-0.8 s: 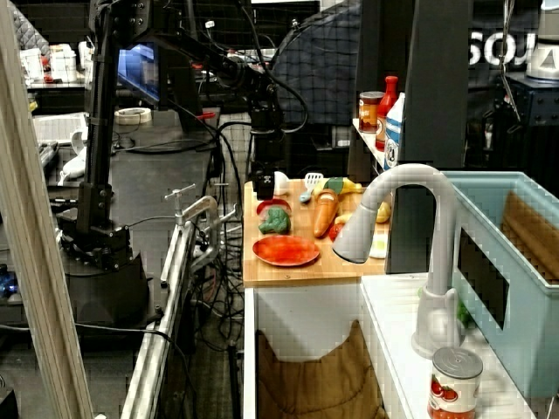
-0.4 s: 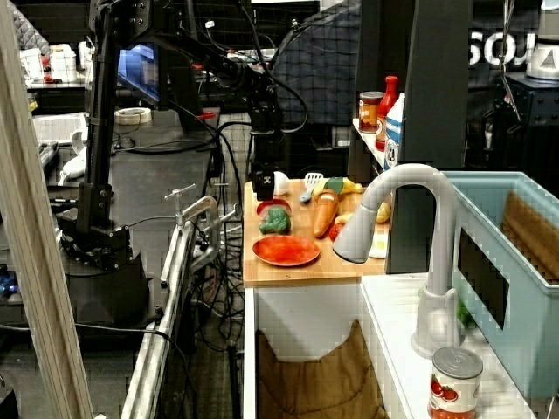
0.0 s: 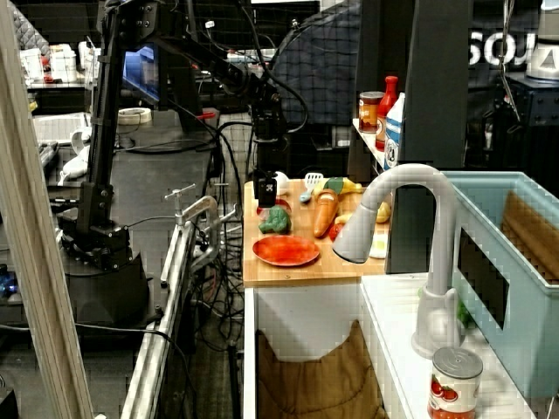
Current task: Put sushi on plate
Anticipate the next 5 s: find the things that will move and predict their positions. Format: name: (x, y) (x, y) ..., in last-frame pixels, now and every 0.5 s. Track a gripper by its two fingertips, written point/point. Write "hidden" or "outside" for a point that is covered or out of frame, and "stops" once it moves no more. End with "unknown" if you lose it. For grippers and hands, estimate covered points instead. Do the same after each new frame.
red and white sushi: (273, 209) (276, 209) (279, 209) (280, 209) (291, 184) (292, 164) (276, 175) (258, 191) (263, 212) (274, 233) (281, 249)
black robot gripper: (266, 208)/(271, 192) (267, 216)/(273, 200) (271, 220)/(276, 202) (273, 222)/(278, 203) (284, 194)/(289, 182) (283, 175)/(289, 164) (267, 186)/(273, 174) (249, 202)/(256, 189) (254, 213)/(260, 198) (264, 222)/(269, 204) (270, 229)/(274, 209)

